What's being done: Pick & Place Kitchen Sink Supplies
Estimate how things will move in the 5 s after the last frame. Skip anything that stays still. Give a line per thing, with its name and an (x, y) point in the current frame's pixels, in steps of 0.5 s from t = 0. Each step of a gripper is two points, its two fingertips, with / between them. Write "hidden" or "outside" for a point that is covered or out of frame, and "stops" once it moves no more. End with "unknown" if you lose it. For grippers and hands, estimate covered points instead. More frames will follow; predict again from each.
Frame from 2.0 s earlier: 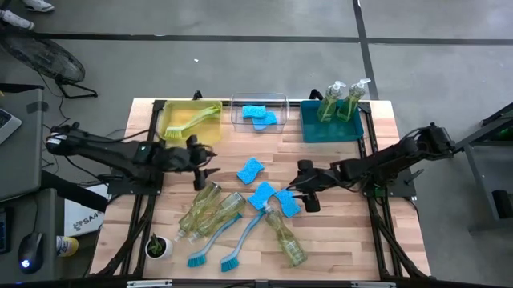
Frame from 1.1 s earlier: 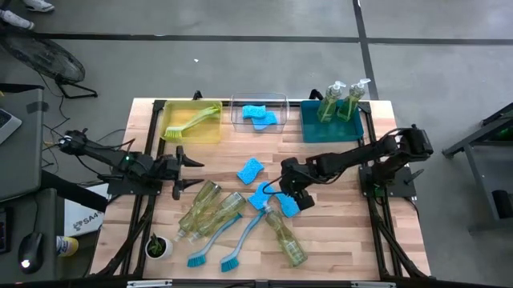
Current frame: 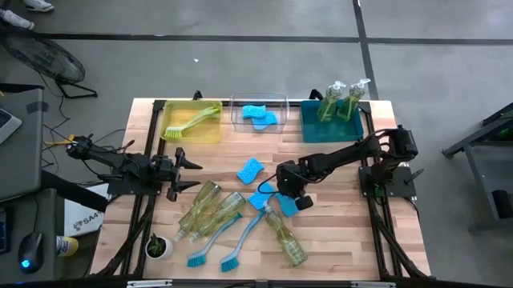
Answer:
blue sponge: (287, 202) (289, 185) (280, 152) (267, 113) (262, 96) (259, 98) (260, 104) (263, 110) stops
robot's left gripper: (203, 170)/(201, 183) (203, 169)/(201, 183) (202, 163)/(202, 176) (201, 155)/(203, 168) stops
robot's right gripper: (289, 194)/(287, 191) (300, 177)/(300, 177) (282, 145)/(282, 145) (276, 105)/(276, 105) (271, 94)/(271, 94) (268, 94)/(268, 94) (273, 103)/(273, 103) (271, 108)/(272, 107) (267, 109)/(272, 106) (266, 124)/(270, 118) (278, 180)/(282, 173)

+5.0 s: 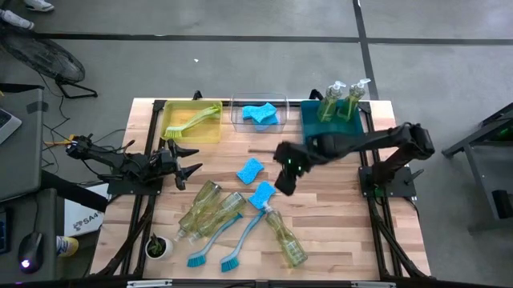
green soap pump bottle: (286, 238) (286, 238) (286, 238) (286, 238) (287, 237) (289, 236) (290, 230) (287, 184) (302, 150) (309, 141) (317, 137)
robot's left gripper: (199, 152)/(203, 164) (203, 156)/(205, 169) (205, 162)/(208, 174) (205, 162)/(208, 174) (205, 162)/(208, 174) (205, 162)/(208, 174) (205, 162)/(208, 174) (205, 162)/(208, 174) (205, 163)/(208, 174) (206, 164)/(208, 176) (207, 173)/(207, 185)
robot's right gripper: (278, 180)/(282, 173) (276, 212)/(283, 202) (279, 229)/(289, 219) (273, 234)/(282, 223) (273, 237)/(282, 226) (274, 234)/(281, 226) (277, 226)/(282, 219) (271, 180)/(278, 172) (294, 140)/(303, 134) (304, 132)/(313, 126) (302, 129)/(311, 123)

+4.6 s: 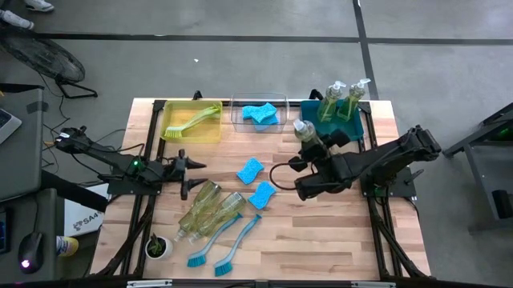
green soap pump bottle: (310, 141) (319, 136) (327, 130) (330, 125) (334, 119) (331, 113) (333, 112) (345, 115) (352, 115) stops
robot's right gripper: (304, 132)/(313, 126) (301, 128)/(311, 123) (319, 123)/(329, 119) (337, 114)/(347, 113) (333, 110)/(342, 110) (317, 106)/(326, 104) (327, 106)/(336, 106) (343, 108)/(352, 109) (351, 107)/(360, 109) (351, 103)/(360, 104) (349, 104)/(360, 104)

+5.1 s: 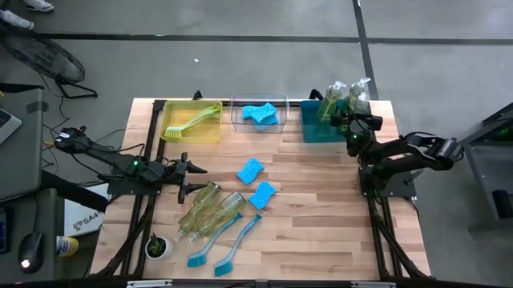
robot's right gripper: (350, 104)/(362, 105) (351, 106)/(368, 108) (350, 110)/(367, 113) (344, 118)/(362, 119) (327, 132)/(344, 128) (292, 176)/(298, 160) (291, 189)/(296, 173) (278, 188)/(283, 172) (263, 189)/(268, 173) (267, 201)/(270, 186) (276, 202)/(276, 185)

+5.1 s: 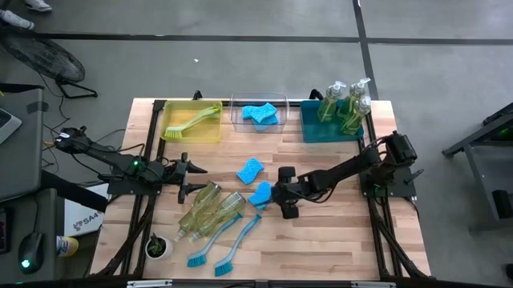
blue sponge: (261, 195) (261, 195) (261, 195) (263, 193) (265, 188) (260, 182) (256, 172) (256, 143) (255, 118) (255, 112) (259, 111)
robot's right gripper: (277, 202)/(275, 186) (277, 200)/(273, 184) (275, 201)/(270, 188) (274, 192)/(272, 185) (274, 187)/(274, 185) (274, 188)/(274, 188) (269, 175)/(269, 175) (265, 147)/(265, 147) (263, 125)/(263, 125) (264, 117)/(264, 117) (274, 112)/(274, 112)

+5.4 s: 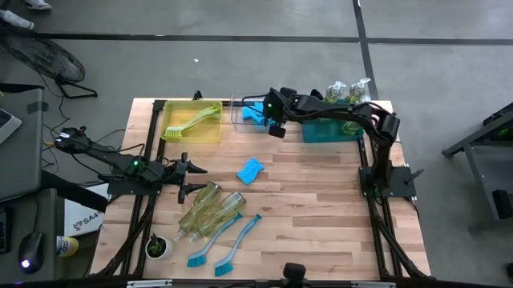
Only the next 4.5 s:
blue sponge: (268, 111) (268, 115) (268, 119) (269, 123) stops
robot's right gripper: (276, 112)/(276, 112) (275, 115)/(275, 115) (275, 115)/(277, 111) (272, 127)/(274, 121) (268, 153)/(266, 147) (266, 172)/(263, 166) (262, 172)/(260, 166) (261, 171)/(259, 165) (261, 168)/(261, 167) (262, 162)/(262, 162)

